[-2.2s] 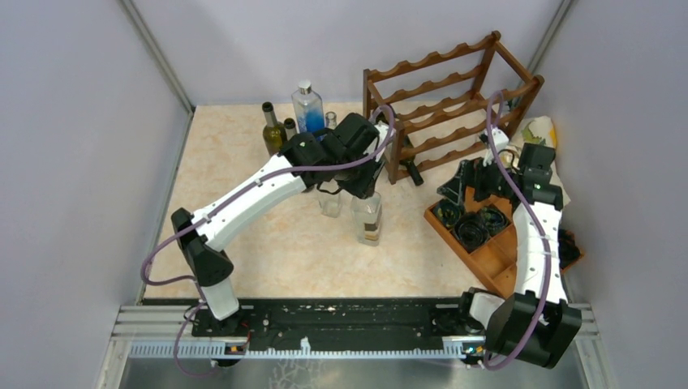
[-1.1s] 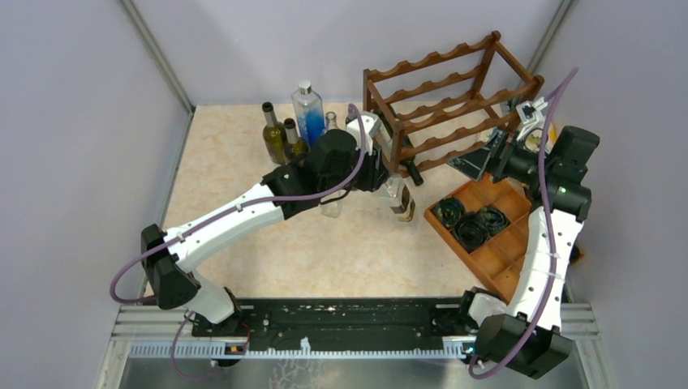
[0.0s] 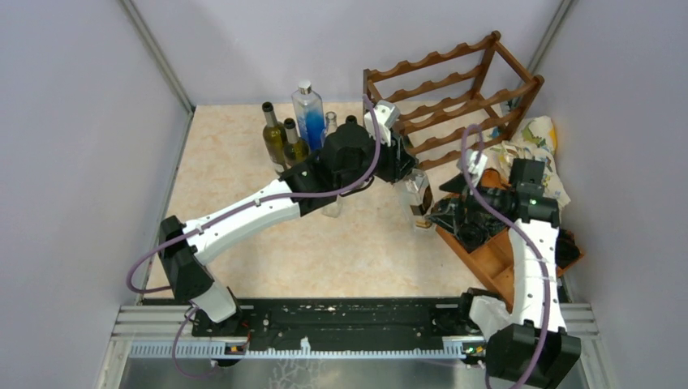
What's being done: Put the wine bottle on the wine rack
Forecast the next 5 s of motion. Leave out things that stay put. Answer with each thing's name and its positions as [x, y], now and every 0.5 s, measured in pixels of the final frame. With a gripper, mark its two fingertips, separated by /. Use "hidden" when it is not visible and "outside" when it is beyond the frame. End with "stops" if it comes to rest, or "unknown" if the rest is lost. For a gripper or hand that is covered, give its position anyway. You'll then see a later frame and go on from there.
clear square labelled bottle: [418, 198] [420, 200] [423, 202] [424, 209] [424, 218] [426, 222] [431, 222] [435, 221] [432, 224] [429, 227] [426, 229]
robot's left gripper: [409, 155]/[418, 159] [413, 156]/[422, 160] [398, 162]/[411, 169] [363, 176]/[370, 186] [391, 239]/[402, 246] [402, 251]/[404, 251] [398, 245]/[402, 245] [400, 238]/[403, 237] stops
robot's right gripper: [426, 215]/[439, 188] [409, 221]/[421, 194] [415, 217]/[424, 196] [438, 222]/[433, 199] [432, 227]/[424, 206] [433, 222]/[424, 202] [434, 221]/[423, 192] [439, 231]/[435, 199] [431, 235]/[424, 202] [428, 241]/[417, 207] [422, 247]/[416, 209]

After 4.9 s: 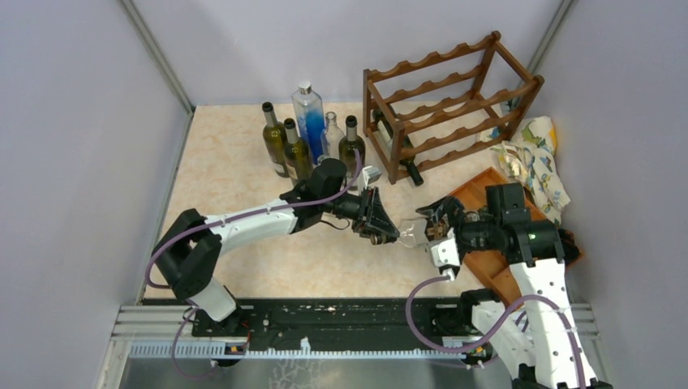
clear square labelled bottle: [426, 230] [428, 224] [438, 213] [445, 208] [449, 217] [452, 214] [456, 200] [458, 186] [464, 181] [464, 183] [468, 187]
robot's left gripper: [396, 239]/[399, 235] [398, 234]/[402, 230] [407, 223]/[411, 219] [416, 214]/[421, 211] [418, 217]/[423, 214] [422, 215]/[427, 212] [426, 201]/[431, 199] [429, 193]/[433, 189] [431, 197]/[441, 190] [427, 202]/[439, 198] [406, 177]/[420, 187]
robot's right gripper: [425, 248]/[416, 212] [412, 220]/[430, 186] [442, 172]/[467, 185] [455, 185]/[474, 213] [445, 204]/[457, 235] [446, 197]/[453, 229] [452, 177]/[453, 209] [456, 168]/[456, 191] [459, 166]/[459, 189] [460, 165]/[462, 186] [453, 178]/[469, 185]

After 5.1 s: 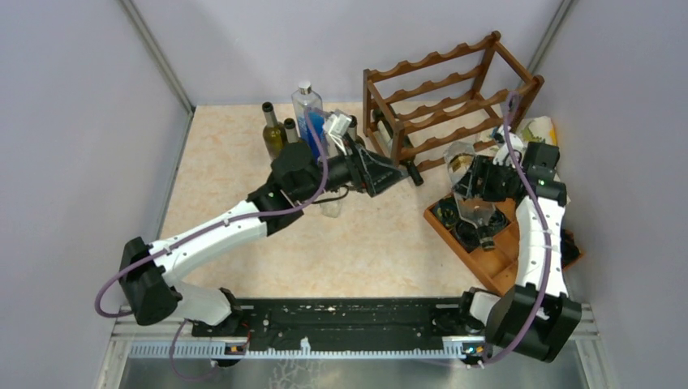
clear square labelled bottle: [469, 188] [468, 193] [463, 189] [461, 185] [456, 179] [456, 178] [453, 173] [453, 172] [453, 172] [446, 160] [438, 151]
robot's left gripper: [393, 161]/[407, 173] [375, 148]/[390, 166] [360, 138]/[377, 158] stops
robot's right gripper: [455, 187]/[474, 189] [464, 205]/[483, 199] [452, 193]/[470, 186] [446, 182]/[464, 176] [440, 176]/[457, 171] [440, 174]/[460, 168] [443, 162]/[467, 154] [464, 193]/[486, 183] [468, 206]/[479, 202] [467, 196]/[474, 193] [455, 177]/[462, 175]

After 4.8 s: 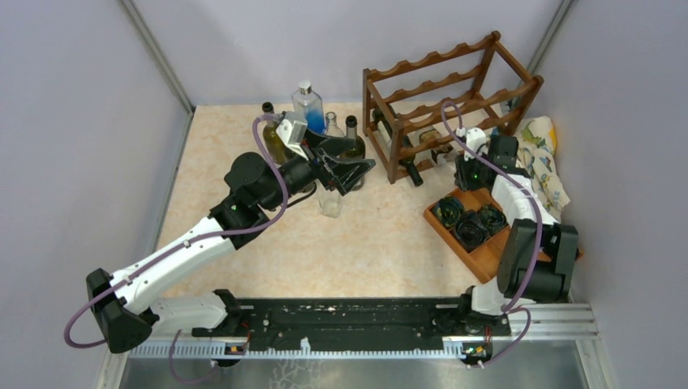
clear square labelled bottle: [440, 153] [436, 148] [432, 145] [432, 145] [432, 145] [432, 143] [429, 139] [427, 135] stops
robot's left gripper: [356, 141]/[374, 160] [359, 142]/[378, 161] [359, 141]/[378, 160] [361, 142]/[380, 161] [361, 142]/[380, 161] [361, 142]/[380, 161] [365, 138]/[384, 157] [368, 140]/[387, 158] stops
robot's right gripper: [459, 182]/[466, 179] [452, 176]/[466, 172] [460, 176]/[476, 171] [460, 182]/[470, 179] [459, 178]/[470, 175] [460, 177]/[467, 174] [454, 174]/[461, 171] [454, 179]/[460, 176] [451, 181]/[458, 179] [450, 180]/[456, 178] [450, 170]/[456, 168]

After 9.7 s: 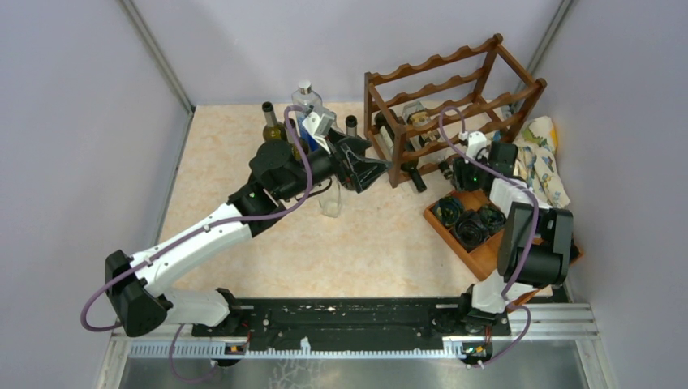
robot's left gripper: [372, 144]/[391, 163] [372, 143]/[391, 163] [372, 143]/[391, 163] [371, 143]/[390, 163] [358, 137]/[377, 160] [342, 119]/[362, 140] [321, 7]/[332, 13] [358, 59]/[358, 72] [339, 149]/[349, 176] [336, 184]/[348, 213] [329, 185]/[339, 218]
robot's right gripper: [452, 181]/[464, 177] [452, 182]/[453, 182] [449, 174]/[449, 174] [451, 175]/[453, 175] [449, 194]/[465, 180] [441, 217]/[454, 201] [444, 200]/[461, 186] [456, 193]/[479, 183] [507, 168]/[525, 164] [498, 160]/[505, 160] [518, 175]/[524, 175]

